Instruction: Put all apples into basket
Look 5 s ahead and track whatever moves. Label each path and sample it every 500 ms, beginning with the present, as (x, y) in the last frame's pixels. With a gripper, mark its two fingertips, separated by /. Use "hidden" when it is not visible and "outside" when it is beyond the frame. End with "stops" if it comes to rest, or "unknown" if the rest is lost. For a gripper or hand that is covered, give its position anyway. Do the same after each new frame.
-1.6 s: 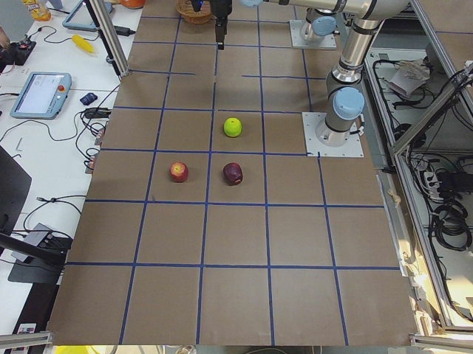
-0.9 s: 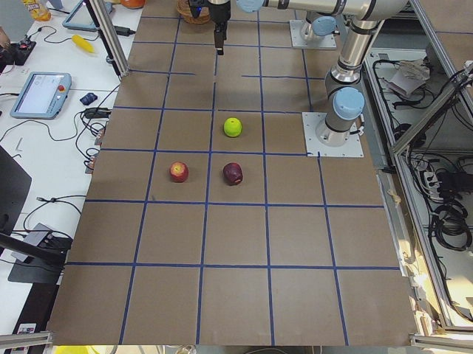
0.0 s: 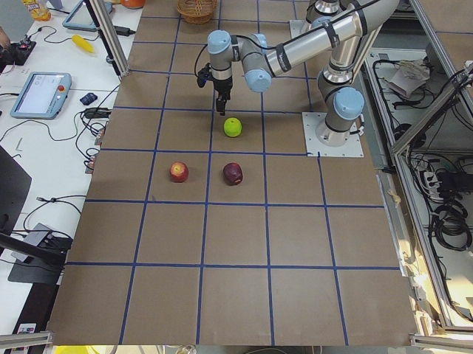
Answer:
green apple: (232, 127) (231, 126) (231, 126) (229, 123) (219, 100) (220, 83) (220, 69) stops
robot's left gripper: (223, 115)/(228, 101) (229, 129)/(234, 114) (232, 133)/(236, 119) (228, 130)/(231, 118) (220, 103)/(218, 91) (223, 77)/(217, 66) (224, 74)/(218, 63) (217, 77)/(213, 64) (216, 101)/(219, 87) (225, 133)/(234, 117) (227, 157)/(242, 142)
robot's right gripper: outside outside outside outside outside outside (220, 2)/outside (219, 5)/outside (214, 21)/(217, 11) (216, 48)/(218, 38) (218, 65)/(219, 55)

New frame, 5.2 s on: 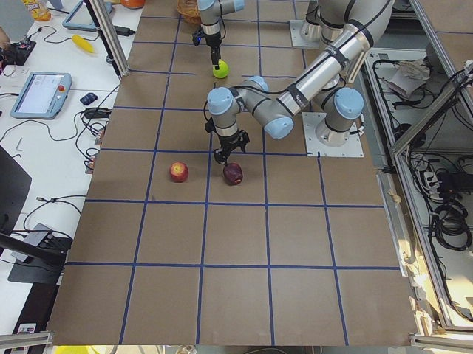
green apple: (220, 69) (220, 69) (219, 49) (216, 26) (214, 2) hidden hidden hidden hidden hidden hidden
dark red apple: (233, 173) (233, 173) (230, 164) (228, 154) (225, 143) (220, 114) (216, 87) (216, 77) (217, 71) stops
robot's left gripper: (227, 165)/(243, 152) (226, 176)/(244, 165) (225, 179)/(242, 169) (224, 175)/(236, 165) (219, 152)/(228, 139) (218, 120)/(222, 107) (217, 91)/(216, 79) (221, 78)/(218, 67) (217, 77)/(213, 64) (207, 85)/(205, 70) (201, 117)/(204, 101)
robot's right gripper: (218, 70)/(220, 60) (220, 76)/(221, 66) (220, 76)/(221, 66) (217, 46)/(219, 37) (214, 4)/outside outside outside outside outside outside outside

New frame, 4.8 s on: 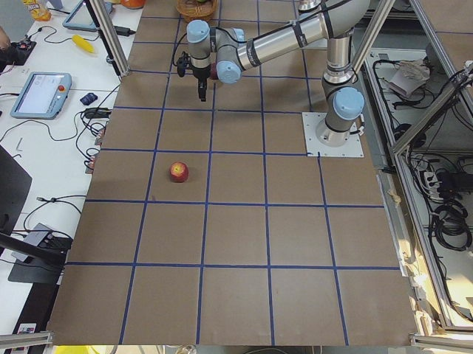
dark red apple: (217, 71) (217, 71) (217, 71) (217, 71) (217, 71) (215, 55) (213, 31) (211, 7) hidden hidden hidden
red-yellow apple: (179, 172) (179, 172) (179, 172) (179, 172) (179, 171) (186, 151) (197, 120) (208, 90) (213, 81) (217, 72) (218, 69)
robot's left gripper: (204, 101)/(205, 86) (193, 143)/(198, 126) (176, 169)/(184, 151) (176, 179)/(184, 161) (177, 181)/(184, 165) (190, 164)/(194, 150) (204, 131)/(206, 118) (212, 97)/(209, 85) (224, 78)/(217, 69) (224, 72)/(216, 63) (216, 71)/(210, 58)
robot's right gripper: outside outside (217, 31)/(215, 22) (218, 58)/(216, 49) (219, 73)/(217, 64) (217, 78)/(216, 69) (212, 64)/(212, 57) (209, 17)/(211, 10) outside (198, 3)/outside (198, 5)/outside

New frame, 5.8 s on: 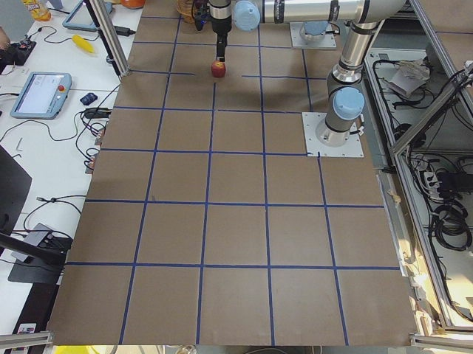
red-yellow apple: (218, 69) (218, 69) (218, 69) (217, 66) (215, 62) (213, 58) (209, 39) (203, 17) (200, 5) stops
robot's left gripper: (222, 61)/(224, 47) (220, 53)/(223, 39) (218, 52)/(221, 38) (217, 50)/(220, 36) (218, 49)/(221, 35) stops
robot's right gripper: (196, 2)/outside (200, 32)/(203, 23) (210, 61)/(214, 51) (216, 71)/(218, 60) (218, 77)/(221, 66) (215, 70)/(218, 61) (204, 34)/(208, 25) (200, 5)/outside (197, 6)/outside (198, 10)/(201, 2) (198, 7)/outside

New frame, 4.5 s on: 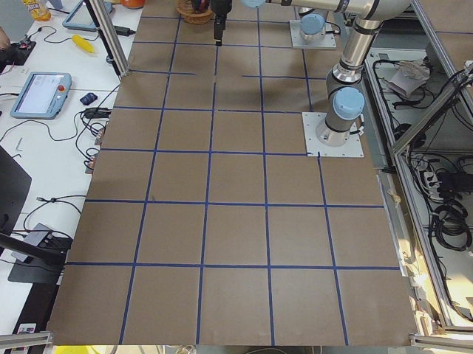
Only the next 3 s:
robot's right gripper: (198, 10)/(201, 2) (198, 7)/outside outside outside outside stops

